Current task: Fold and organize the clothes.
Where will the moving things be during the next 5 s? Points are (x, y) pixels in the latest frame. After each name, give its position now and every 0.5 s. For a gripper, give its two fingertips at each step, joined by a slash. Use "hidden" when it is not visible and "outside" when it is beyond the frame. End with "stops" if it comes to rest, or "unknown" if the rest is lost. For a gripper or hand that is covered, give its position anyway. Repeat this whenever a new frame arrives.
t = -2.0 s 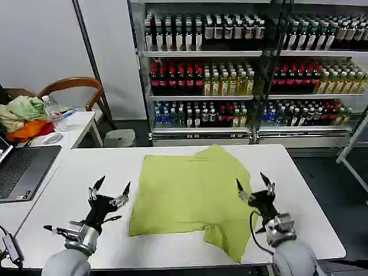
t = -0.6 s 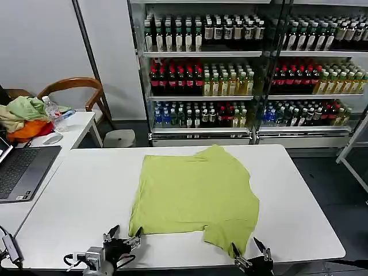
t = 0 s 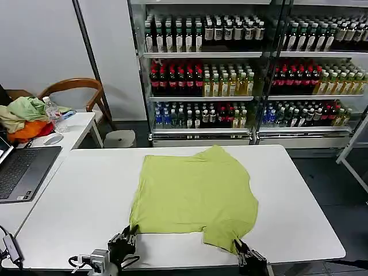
lime green T-shirt: (195, 196) (194, 200) (192, 205) (192, 204) (192, 194) (191, 192) (191, 191) (191, 191) (191, 191) (191, 191) (189, 196)
robot's left gripper: (136, 231)/(137, 232) (131, 235)/(132, 236) (127, 243)/(128, 244) (130, 222)/(131, 223) (134, 207)/(135, 207) (137, 203)/(138, 203) (127, 200)/(145, 203) (124, 201)/(142, 205) (133, 210)/(134, 210) (132, 214)/(133, 214) (131, 219)/(131, 219)
robot's right gripper: (235, 242)/(235, 242) (237, 246)/(237, 246) (240, 244)/(240, 244) (239, 220)/(239, 220) (236, 203)/(236, 203) (233, 197)/(233, 197) (227, 199)/(245, 195) (231, 204)/(250, 199) (244, 212)/(244, 212) (244, 215)/(244, 215) (244, 219)/(244, 219)

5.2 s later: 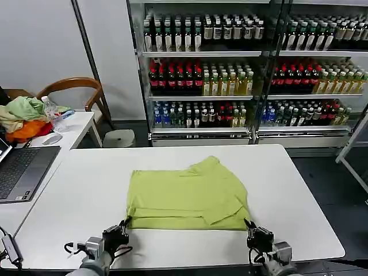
lime green T-shirt: (189, 198) (186, 212) (187, 215) (187, 218) stops
robot's left gripper: (129, 224)/(129, 224) (124, 239)/(125, 239) (113, 241)/(135, 246) (113, 223)/(135, 229) (119, 201)/(138, 205) (119, 187)/(136, 190) (119, 185)/(136, 188) (129, 189)/(130, 189) (133, 189)/(134, 189) (131, 186)/(132, 186) (132, 194)/(133, 195)
robot's right gripper: (245, 225)/(245, 225) (248, 237)/(248, 237) (239, 242)/(260, 235) (239, 215)/(260, 210) (227, 184)/(246, 181) (214, 168)/(230, 166) (204, 167)/(219, 165) (208, 168)/(208, 168) (209, 167)/(209, 167) (212, 165)/(212, 165) (218, 180)/(218, 180)

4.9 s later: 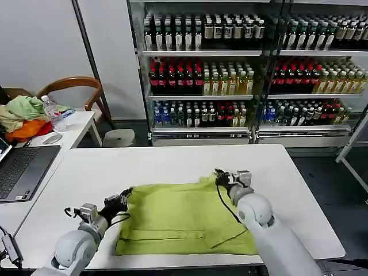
lime green T-shirt: (187, 218) (187, 221) (187, 225) (187, 228) (188, 229) stops
robot's left gripper: (132, 192)/(134, 192) (132, 206)/(133, 206) (130, 209)/(131, 210) (125, 210)/(126, 211) (126, 217)/(127, 217) (127, 219)/(128, 220) (119, 219)/(138, 224) (116, 213)/(136, 215) (120, 223)/(134, 221) (129, 227)/(131, 227) (134, 226)/(135, 226)
robot's right gripper: (217, 176)/(217, 176) (221, 189)/(221, 189) (225, 195)/(225, 195) (229, 201)/(229, 201) (230, 210)/(230, 210) (232, 214)/(232, 214) (224, 214)/(243, 209) (229, 205)/(249, 200) (227, 201)/(248, 196) stops

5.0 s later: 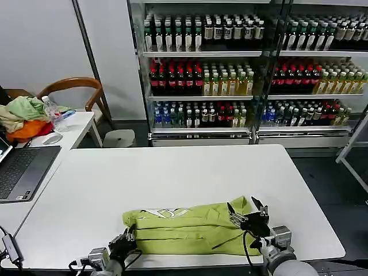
lime green T-shirt: (190, 229) (172, 227) (125, 223) (141, 223) (151, 223) (152, 224) (152, 224) (152, 224) (152, 224) (146, 223) (111, 219)
robot's left gripper: (134, 226)/(135, 226) (103, 214)/(104, 214) (67, 204)/(68, 204) (119, 199)/(120, 199) (156, 207)/(157, 207) (164, 208)/(183, 213) (134, 201)/(154, 204) (117, 215)/(133, 214) (124, 218)/(125, 218) (126, 215)/(127, 215) (84, 206)/(85, 206)

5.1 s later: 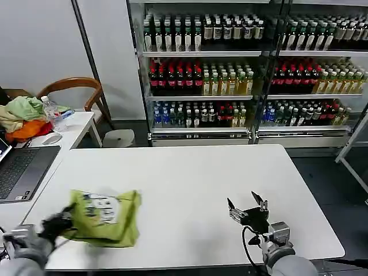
lime green T-shirt: (103, 219) (95, 213) (133, 214) (152, 214) (165, 214) (165, 214) (165, 214) (165, 214) (171, 211) (187, 199) (191, 197)
robot's left gripper: (68, 204)/(69, 203) (93, 195)/(94, 195) (161, 203)/(162, 203) (165, 192)/(185, 194) (161, 180)/(181, 180) (114, 178)/(135, 179) (101, 180)/(122, 182) (97, 181)/(119, 183) (99, 183)/(120, 185) (101, 185)/(122, 187) (103, 187)/(124, 188)
robot's right gripper: (226, 197)/(247, 191) (226, 199)/(246, 193) (225, 199)/(246, 193) (227, 196)/(248, 191) (224, 191)/(244, 185) (204, 197)/(222, 193) (195, 211)/(195, 211) (190, 214)/(190, 214) (198, 201)/(198, 201) (214, 188)/(214, 188) (217, 186)/(217, 186)

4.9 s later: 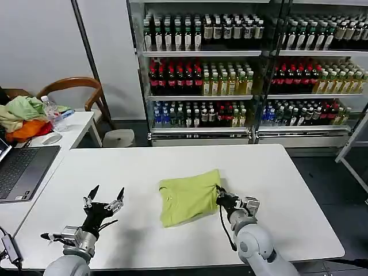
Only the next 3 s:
lime green T-shirt: (190, 197) (195, 197) (198, 198) stops
robot's left gripper: (103, 187)/(124, 188) (102, 186)/(123, 188) (102, 186)/(123, 187) (103, 183)/(124, 185) (105, 179)/(126, 182) (102, 171)/(123, 175) (100, 168)/(122, 172)
robot's right gripper: (217, 185)/(217, 185) (221, 187)/(221, 187) (215, 187)/(233, 189) (226, 173)/(245, 171) (244, 156)/(264, 151) (248, 155)/(267, 149) (246, 159)/(265, 153)

